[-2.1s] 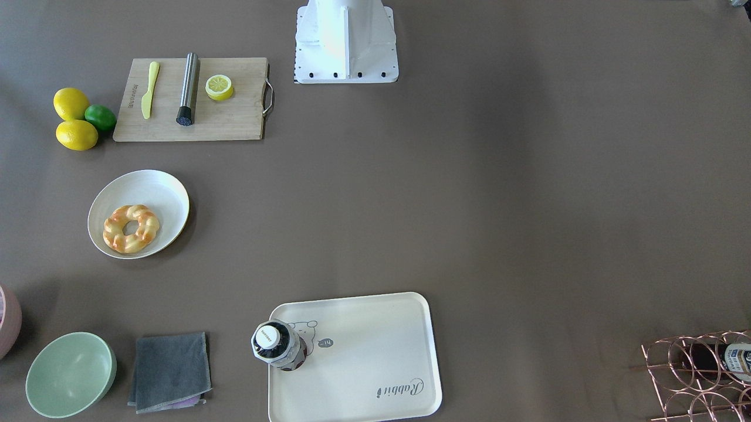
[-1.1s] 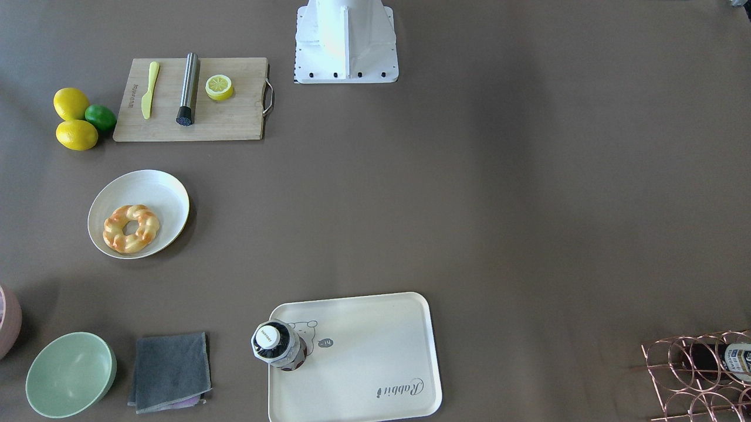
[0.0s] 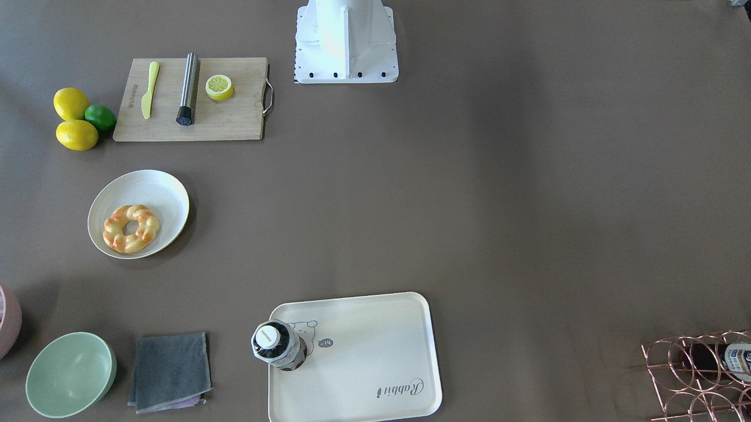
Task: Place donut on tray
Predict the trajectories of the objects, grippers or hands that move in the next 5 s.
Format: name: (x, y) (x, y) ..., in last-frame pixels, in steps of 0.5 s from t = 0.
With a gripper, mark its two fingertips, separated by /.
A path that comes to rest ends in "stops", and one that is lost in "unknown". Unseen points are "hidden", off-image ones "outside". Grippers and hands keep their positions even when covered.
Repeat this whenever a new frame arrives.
white round plate: (138, 215) (138, 215) (138, 215) (138, 215) (138, 215) (138, 215) (153, 211) (170, 206) (202, 189) (240, 169) (274, 151)
golden twisted donut: (131, 229) (131, 229) (131, 229) (131, 229) (131, 229) (131, 229) (146, 225) (163, 220) (196, 204) (234, 184) (268, 166)
robot's left gripper: outside outside outside outside outside/(750, 79) outside/(750, 80) outside/(750, 80) (750, 110)/(705, 103) (606, 134)/(566, 128) (454, 129)/(415, 126) (403, 116)/(364, 114)
robot's right gripper: outside outside outside (45, 197)/(8, 199) (88, 209)/(61, 208) (107, 212)/(86, 212) (105, 212)/(102, 212) (122, 202)/(120, 202) (153, 185)/(151, 185) (189, 162)/(188, 162) (234, 144)/(232, 144)

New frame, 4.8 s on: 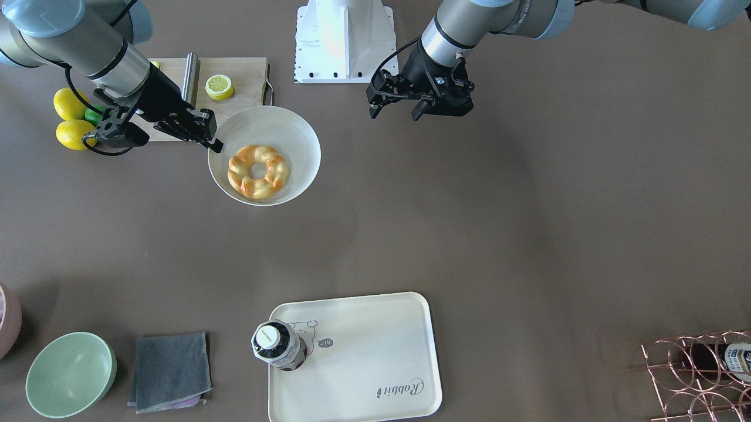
white round plate: (264, 156) (291, 142) (318, 129) (322, 125) (323, 124) (326, 129) (340, 160) (353, 200) (365, 261) (376, 321) (382, 360)
golden twisted donut: (258, 171) (284, 157) (311, 144) (315, 141) (316, 139) (319, 144) (332, 175) (345, 215) (357, 276) (369, 337) (374, 375)
robot's left gripper: (413, 120)/(375, 118) (393, 114)/(356, 111) (389, 113)/(354, 110) (380, 115)/(362, 114) (371, 115)/(369, 115) (372, 118)/(370, 118) (388, 149)/(386, 150) (415, 233)/(413, 233) (420, 298)/(418, 299) (424, 321)/(422, 322) (419, 321)/(418, 322)
robot's right gripper: (218, 149)/(216, 150) (260, 134)/(258, 134) (276, 122)/(274, 122) (279, 117)/(278, 117) (281, 116)/(279, 116) (289, 109)/(274, 112) (278, 105)/(246, 111) (215, 136)/(180, 141) (123, 165)/(85, 173) (56, 171)/(15, 181) (43, 171)/(3, 181)

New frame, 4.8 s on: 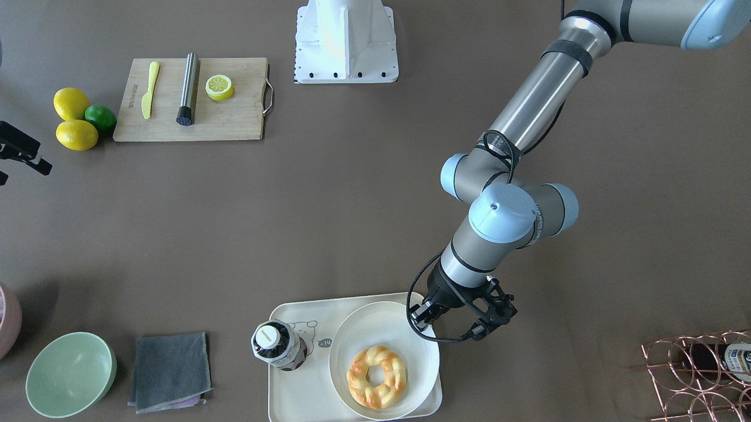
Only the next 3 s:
robot's left gripper: (422, 322)/(420, 323) (418, 319)/(415, 321) (420, 310)/(398, 320) (474, 255)/(438, 260) (626, 176)/(577, 166) outside/(720, 120) outside
robot's right gripper: (45, 172)/(5, 181) (38, 169)/outside (24, 167)/outside outside outside outside outside

